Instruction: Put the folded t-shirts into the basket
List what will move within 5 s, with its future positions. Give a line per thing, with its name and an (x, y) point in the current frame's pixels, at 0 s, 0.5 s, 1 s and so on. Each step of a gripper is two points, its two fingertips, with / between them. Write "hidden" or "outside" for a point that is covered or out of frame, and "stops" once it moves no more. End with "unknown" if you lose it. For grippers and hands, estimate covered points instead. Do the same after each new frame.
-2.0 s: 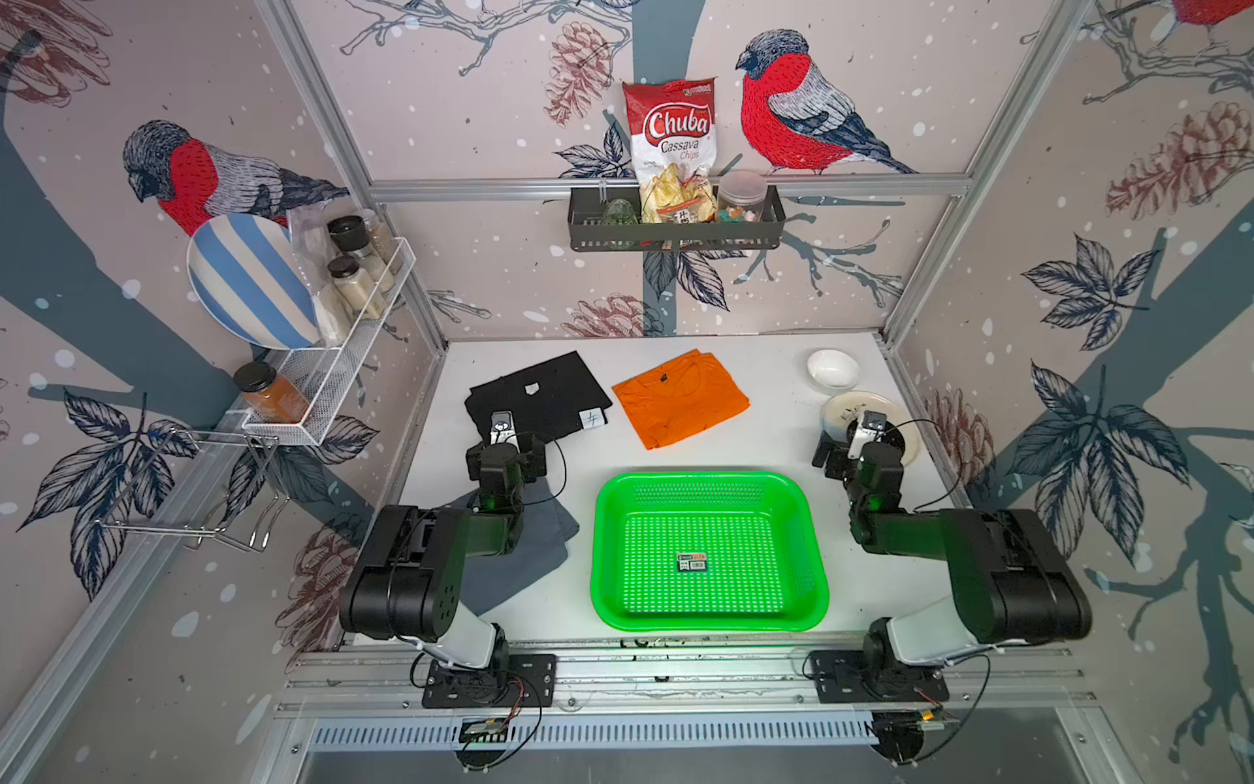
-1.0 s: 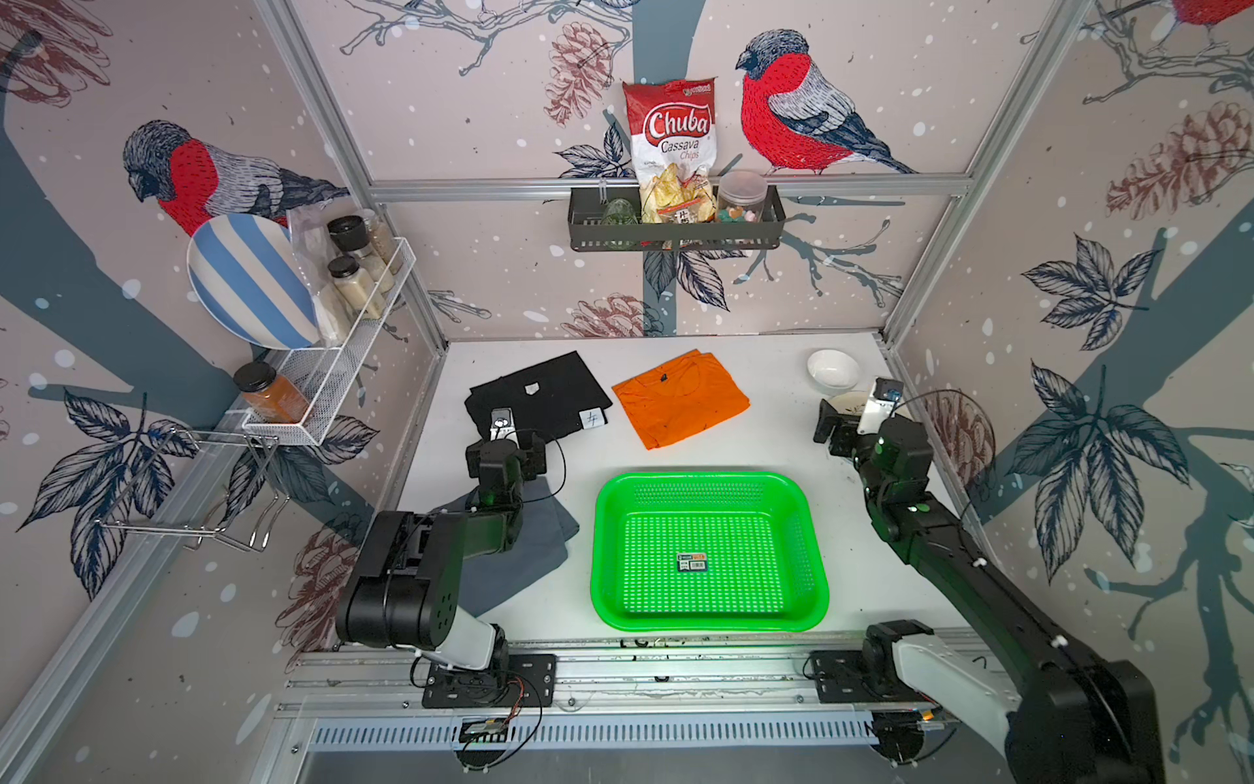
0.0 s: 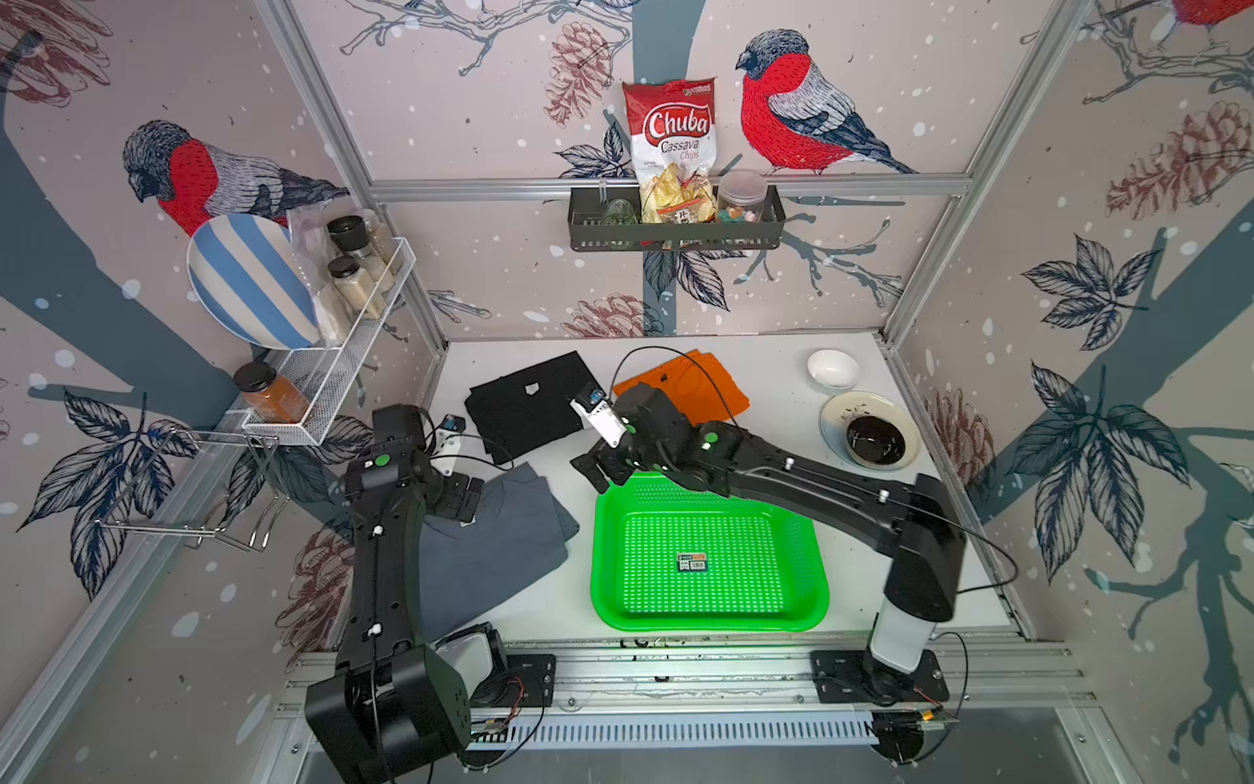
gray folded t-shirt: (490, 541) (490, 541) (490, 541) (490, 541) (490, 541) (490, 541) (490, 541) (495, 525) (507, 486) (567, 449) (666, 479)
green plastic basket: (707, 551) (707, 551) (707, 551) (715, 556) (735, 570) stops
robot's left gripper: (417, 488)/(471, 501) (373, 553)/(431, 549) (361, 587)/(418, 565) (379, 584)/(433, 562) (379, 581)/(434, 561) (361, 592)/(419, 573) (388, 592)/(432, 575) (425, 570)/(427, 570) (447, 515)/(450, 514) (503, 454)/(505, 455) (610, 467)/(612, 468)
robot's right gripper: (574, 461)/(610, 421) (527, 454)/(563, 431) (532, 480)/(563, 465) (559, 478)/(591, 467) (551, 484)/(584, 463) (525, 476)/(554, 461) (516, 483)/(537, 473) (534, 479)/(535, 478) (543, 419)/(544, 419) (604, 386)/(604, 386) (714, 431)/(715, 431)

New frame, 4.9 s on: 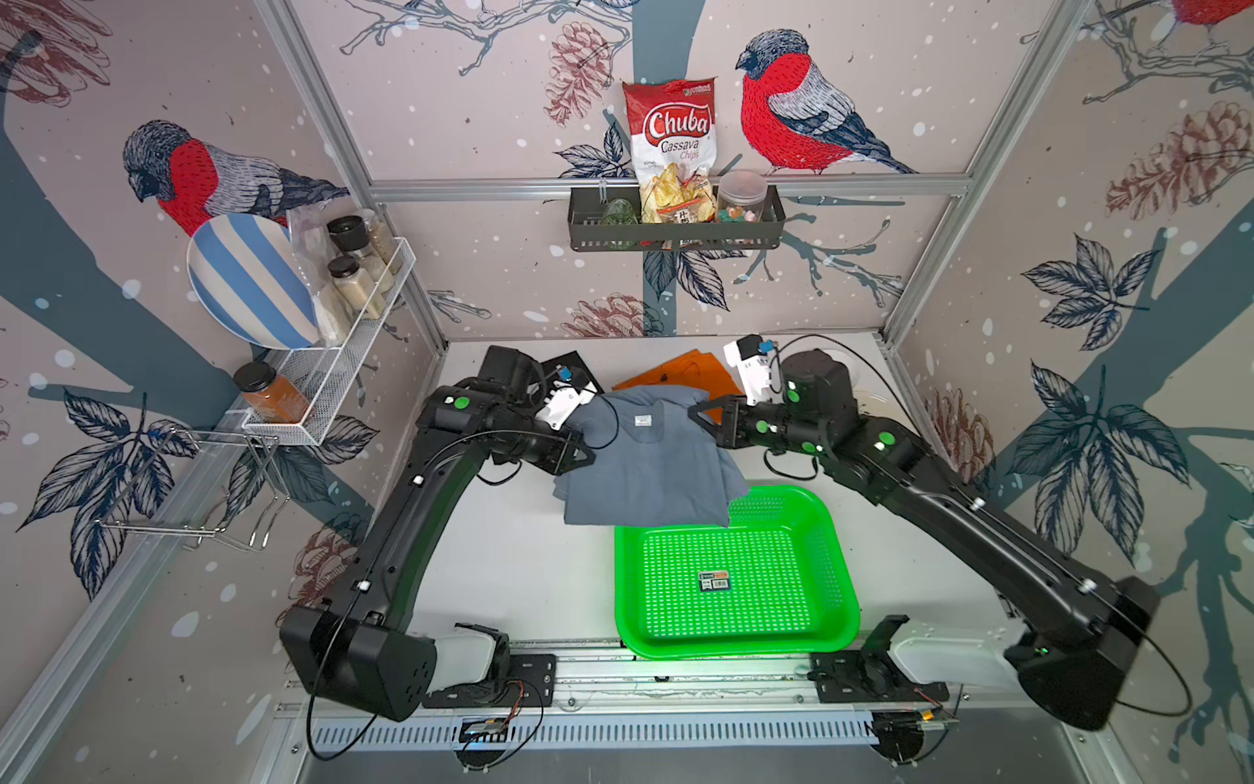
gray folded t-shirt: (649, 459) (737, 561) (734, 573) (727, 568) (716, 561) (697, 551) (682, 543) (682, 543) (679, 551) (672, 563) (668, 563)
green plastic basket: (735, 570) (735, 570) (730, 568) (723, 563) (712, 556) (693, 543) (678, 533) (678, 533) (676, 542) (670, 555) (666, 557)
robot's left gripper: (589, 456)/(592, 457) (675, 530)/(677, 531) (664, 568)/(668, 569) (636, 528)/(665, 544) (619, 487)/(645, 512) (591, 496)/(613, 521) (598, 493)/(616, 521) (632, 507)/(640, 531) (626, 509)/(634, 541) (605, 497)/(624, 544) (558, 446)/(594, 479)
robot's right gripper: (690, 412)/(691, 412) (785, 506)/(786, 506) (796, 534)/(797, 535) (782, 518)/(788, 520) (761, 499)/(792, 504) (746, 515)/(761, 516) (722, 495)/(743, 496) (726, 496)/(727, 496) (742, 514)/(748, 515) (721, 485)/(733, 485) (724, 426)/(750, 430)

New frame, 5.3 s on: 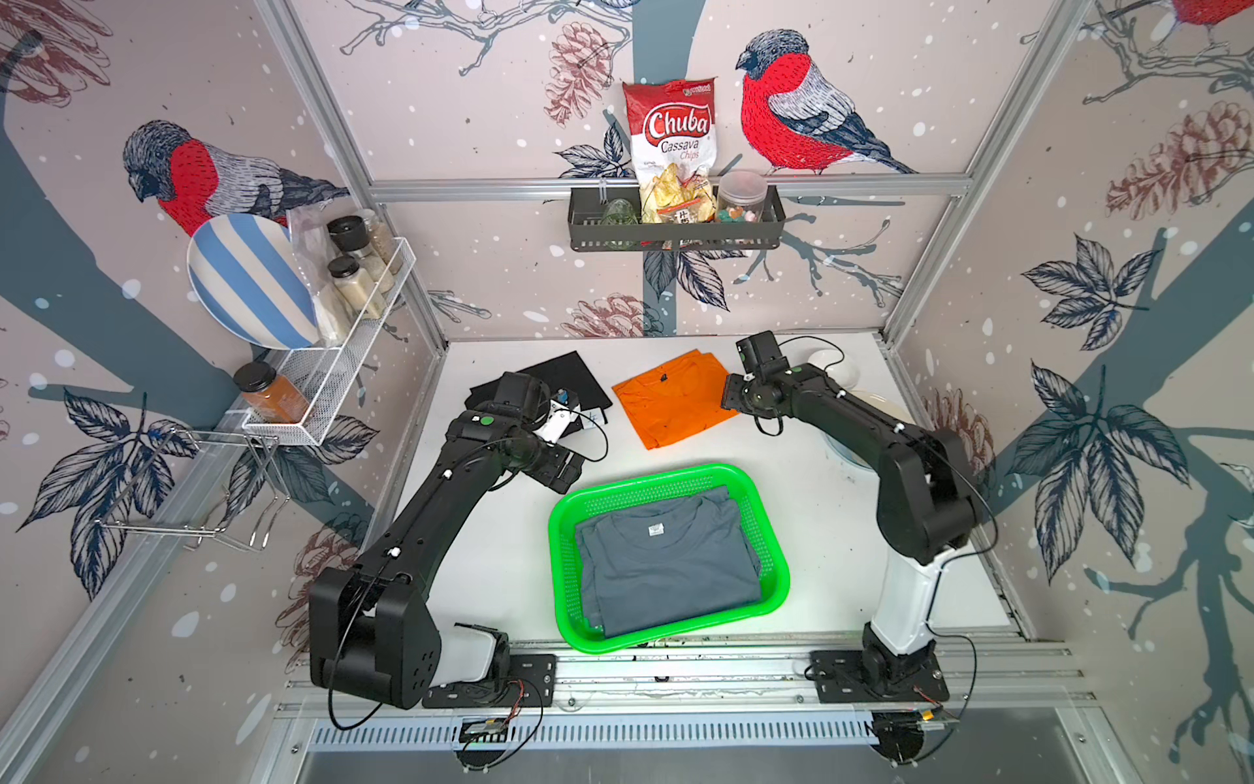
orange folded t-shirt: (680, 398) (683, 399) (699, 417) (719, 442) (728, 453) stops
robot's left gripper: (536, 450)/(578, 474) (522, 444)/(566, 464) (607, 390)/(641, 420) (648, 384)/(678, 407) (648, 403)/(675, 422) (653, 418)/(682, 427) (653, 417)/(686, 421) (661, 424)/(686, 431) (673, 424)/(682, 426) (674, 426)/(675, 426) (664, 430)/(665, 430)
robot's right gripper: (724, 397)/(749, 403) (715, 402)/(720, 404) (735, 438)/(740, 441) (746, 464)/(752, 467) (759, 458)/(774, 464) (790, 416)/(811, 427) (786, 423)/(810, 435) (770, 423)/(795, 435) (755, 410)/(773, 421) stops

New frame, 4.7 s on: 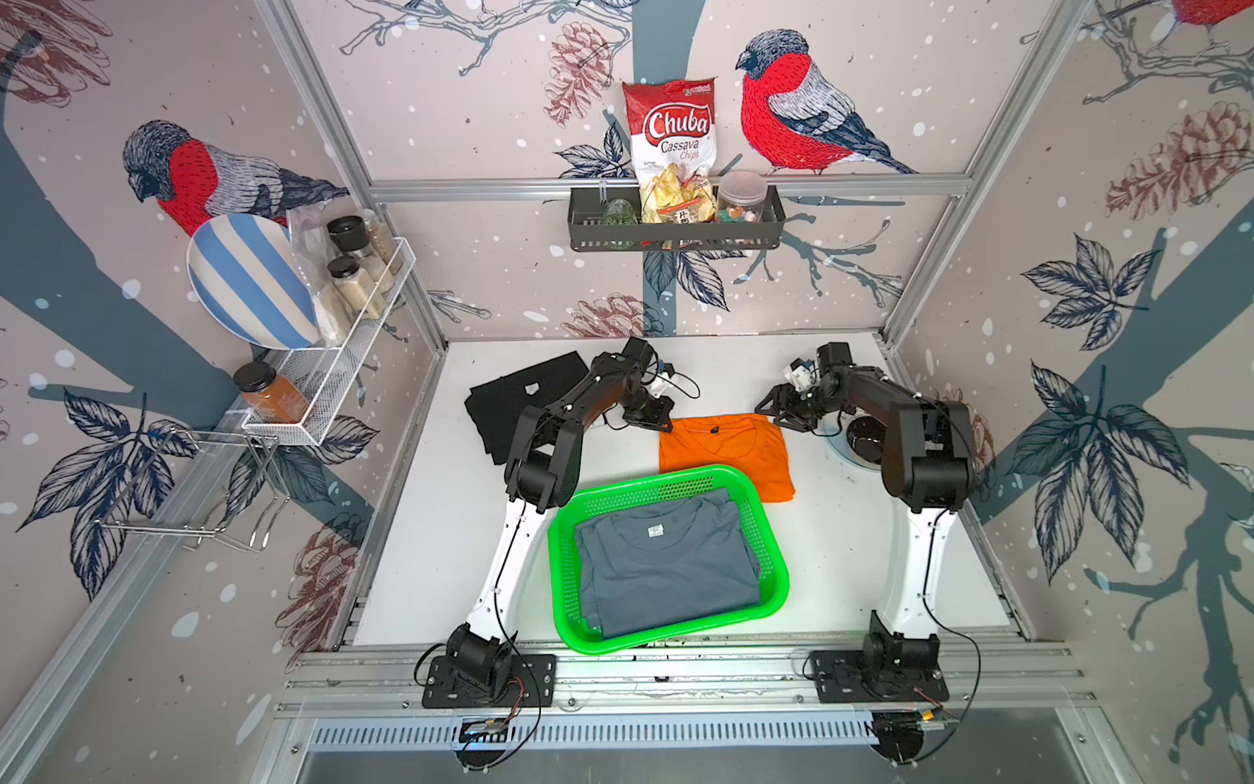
orange folded t-shirt: (725, 457) (722, 457) (719, 454) (718, 451) (714, 437) (708, 426) (690, 442) (679, 482) (675, 544) (672, 541) (678, 505)
robot's left gripper: (668, 429)/(670, 429) (664, 430)/(665, 430) (663, 430)/(665, 430) (661, 423)/(662, 423) (662, 408)/(663, 408) (658, 383)/(659, 383) (637, 390)/(638, 391) (602, 489)/(603, 489) (606, 525)/(607, 526) (608, 522)/(609, 522) (613, 481)/(614, 481)
robot's right gripper: (756, 413)/(774, 424) (751, 420)/(770, 428) (748, 425)/(761, 426) (755, 421)/(756, 422) (761, 405)/(762, 405) (759, 375)/(760, 375) (742, 370)/(743, 371) (723, 449)/(724, 449) (737, 504)/(738, 503) (733, 497)/(735, 497) (738, 457)/(740, 458)

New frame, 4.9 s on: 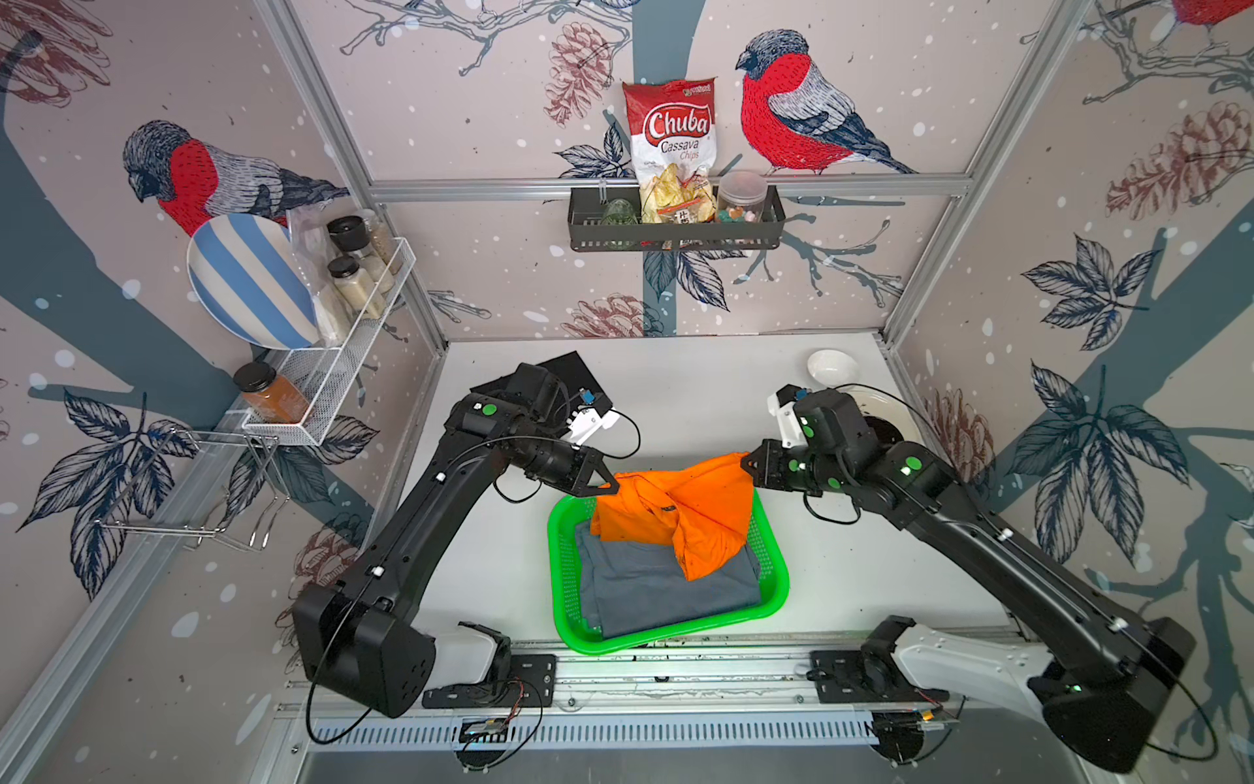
orange folded t-shirt: (680, 508) (668, 497) (657, 486) stops
robot's left gripper: (615, 487)/(616, 488) (601, 449)/(602, 450) stops
robot's right gripper: (743, 463)/(744, 463) (708, 424)/(723, 427) (687, 515)/(706, 488) (667, 548)/(675, 507) (675, 532)/(681, 493) (722, 437)/(750, 415) (738, 437)/(768, 433) (700, 434)/(721, 440) (692, 444)/(704, 459) (692, 437)/(697, 447) (695, 427)/(695, 428)

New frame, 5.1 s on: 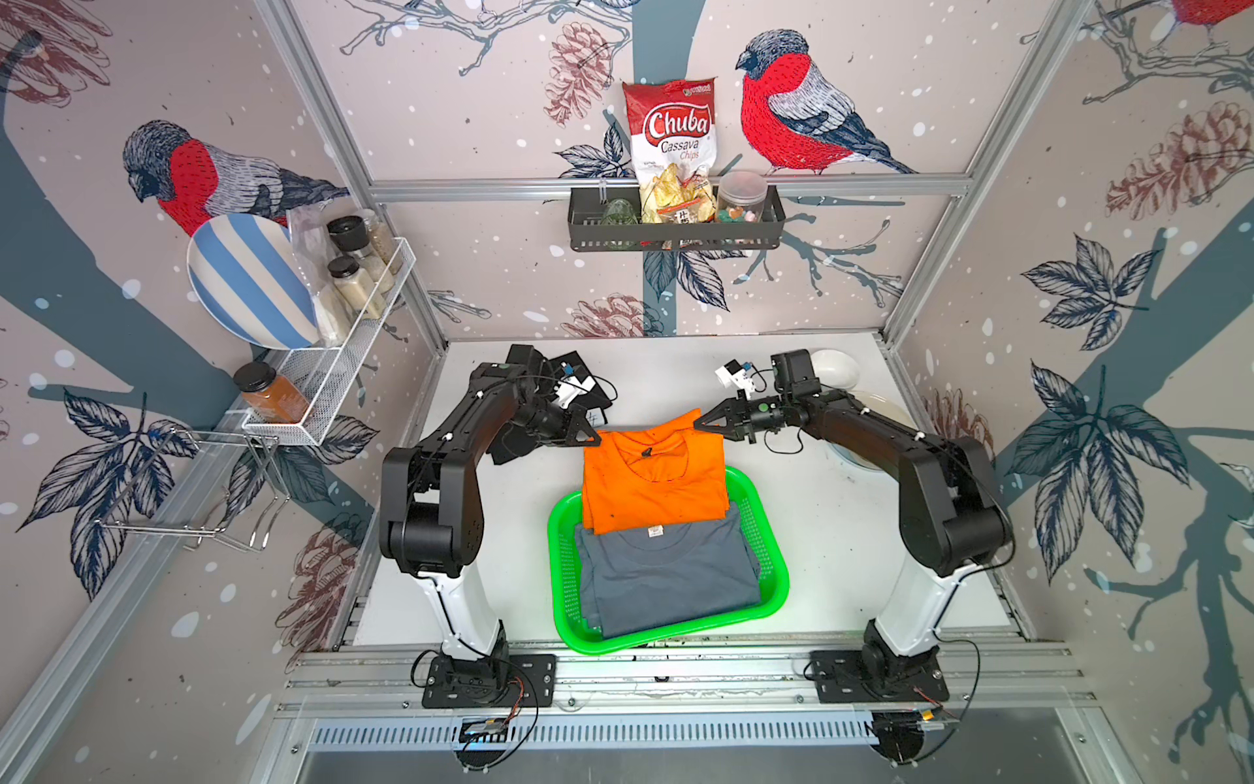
gray folded t-shirt: (668, 563) (668, 563) (668, 563) (668, 563) (667, 561) (660, 556) (652, 548) (643, 537) stops
orange folded t-shirt: (656, 476) (666, 466) (679, 558) (668, 559) (657, 541) (653, 534) (647, 525) (638, 515) stops
green plastic basket: (666, 557) (666, 557) (666, 557) (666, 557) (665, 555) (658, 549) (651, 540) (641, 529) stops
robot's left gripper: (597, 441)/(598, 441) (598, 452)/(599, 452) (602, 535)/(603, 535) (593, 527)/(594, 527) (591, 512)/(592, 512) (574, 486)/(611, 488) (567, 487)/(596, 509) (558, 474)/(583, 505) (545, 450)/(579, 475) (532, 460)/(567, 479) (531, 475)/(562, 498)
robot's right gripper: (695, 426)/(696, 427) (713, 433)/(714, 433) (744, 517)/(744, 517) (722, 500)/(723, 500) (707, 489)/(708, 490) (702, 468)/(724, 470) (700, 533)/(729, 532) (691, 567)/(717, 573) (682, 549)/(705, 555) (692, 558)/(710, 561) (697, 555)/(699, 555)

